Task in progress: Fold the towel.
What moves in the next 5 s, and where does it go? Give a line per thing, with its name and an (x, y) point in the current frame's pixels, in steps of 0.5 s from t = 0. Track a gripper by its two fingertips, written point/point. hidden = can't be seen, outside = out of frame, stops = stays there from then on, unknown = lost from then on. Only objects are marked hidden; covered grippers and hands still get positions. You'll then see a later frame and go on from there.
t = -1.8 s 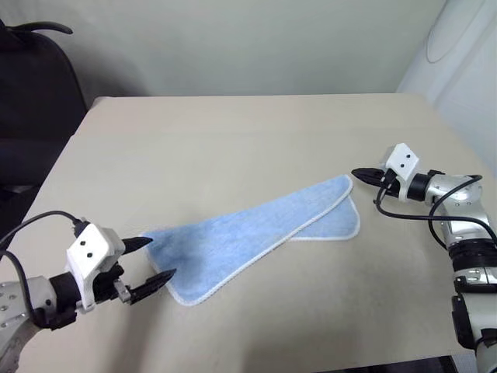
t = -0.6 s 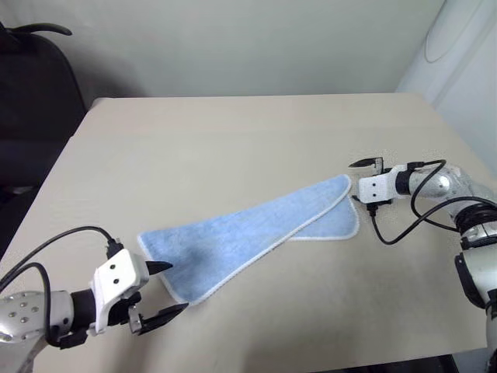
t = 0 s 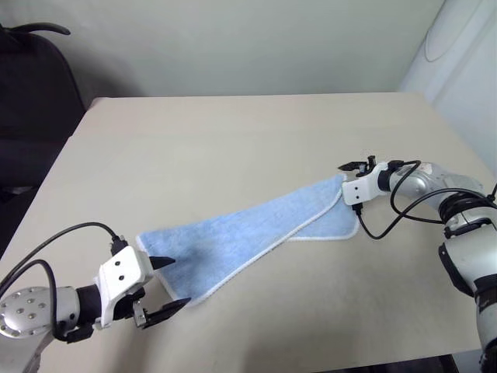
light blue towel: (247, 234) (247, 234) (247, 234) (248, 233) (253, 230) (261, 217) (273, 172) (286, 135) (280, 208) (271, 214) (264, 209)
left gripper: (175, 260)/(191, 298) (170, 267)/(176, 310) (176, 277)/(175, 323) (190, 287)/(187, 316) (187, 278)/(187, 282) (180, 228)/(180, 232) (173, 155)/(173, 159) (167, 149)/(167, 153) (175, 243)/(177, 246) (171, 233)/(172, 236) (164, 222)/(176, 228)
right gripper: (338, 168)/(342, 187) (341, 171)/(343, 180) (342, 175)/(343, 178) (341, 179)/(343, 182) (345, 179)/(347, 182) (357, 167)/(359, 171) (384, 133)/(385, 137) (402, 127)/(402, 131) (393, 196)/(394, 200) (371, 178)/(373, 182) (353, 162)/(356, 173)

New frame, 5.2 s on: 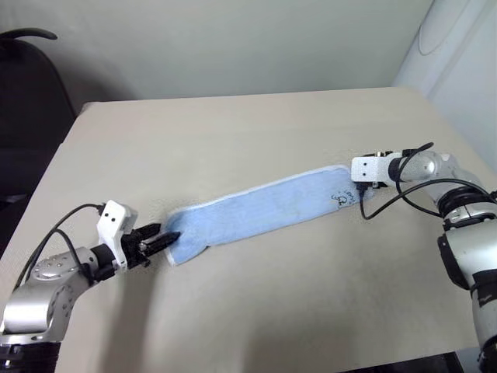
light blue towel: (264, 208) (262, 209) (259, 210) (255, 210) (255, 210) (301, 201) (278, 206) stops
left gripper: (161, 225)/(181, 233) (154, 215)/(179, 230) (184, 222)/(204, 248) (201, 229)/(220, 260) (206, 233)/(226, 263) (207, 228)/(226, 259) (210, 228)/(231, 258) (210, 232)/(231, 261) (201, 219)/(225, 237) (202, 224)/(221, 227) (209, 237)/(218, 223)
right gripper: (353, 161)/(357, 176) (372, 150)/(372, 180) (357, 181)/(365, 199) (342, 184)/(352, 197) (333, 177)/(342, 188) (382, 169)/(385, 174) (320, 174)/(322, 177) (300, 197)/(296, 212) (312, 178)/(307, 187) (301, 175)/(301, 177) (292, 149)/(291, 152)

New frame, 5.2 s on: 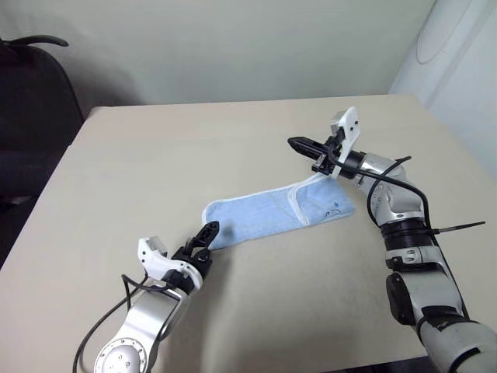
light blue towel: (280, 210) (279, 211) (277, 212) (274, 211) (258, 210) (242, 209) (242, 208) (266, 207) (269, 205) stops
left gripper: (211, 242)/(217, 222) (214, 244)/(222, 225) (213, 248)/(223, 231) (212, 243)/(221, 226) (192, 223)/(198, 212) (172, 204)/(175, 197) (197, 197)/(199, 193) (291, 207)/(293, 205) (239, 186)/(255, 188) (251, 190)/(256, 193) (246, 185)/(248, 188)
right gripper: (288, 139)/(287, 141) (284, 141)/(283, 144) (279, 146)/(279, 148) (278, 148)/(277, 150) (281, 146)/(280, 149) (285, 145)/(284, 147) (290, 141)/(289, 144) (297, 135)/(297, 138) (303, 151)/(303, 153) (287, 183)/(287, 186) (294, 189)/(294, 191)

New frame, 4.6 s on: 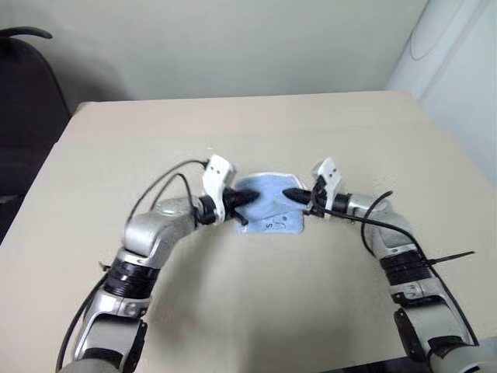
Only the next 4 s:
light blue towel: (270, 203) (272, 205) (270, 205) (264, 204) (263, 204) (325, 174) (386, 156) (389, 170) (386, 170)
left gripper: (258, 193)/(259, 195) (243, 183)/(245, 186) (205, 214)/(206, 216) (198, 225)/(200, 227) (204, 225)/(206, 228) (208, 223)/(209, 226) (213, 220)/(215, 223) (209, 224)/(211, 226) (167, 211)/(169, 213)
right gripper: (283, 190)/(283, 193) (297, 188)/(297, 190) (299, 196)/(304, 201) (284, 202)/(292, 207) (275, 203)/(281, 206) (333, 173)/(336, 177) (391, 161)/(394, 166) (399, 180)/(404, 189) (415, 173)/(434, 181)

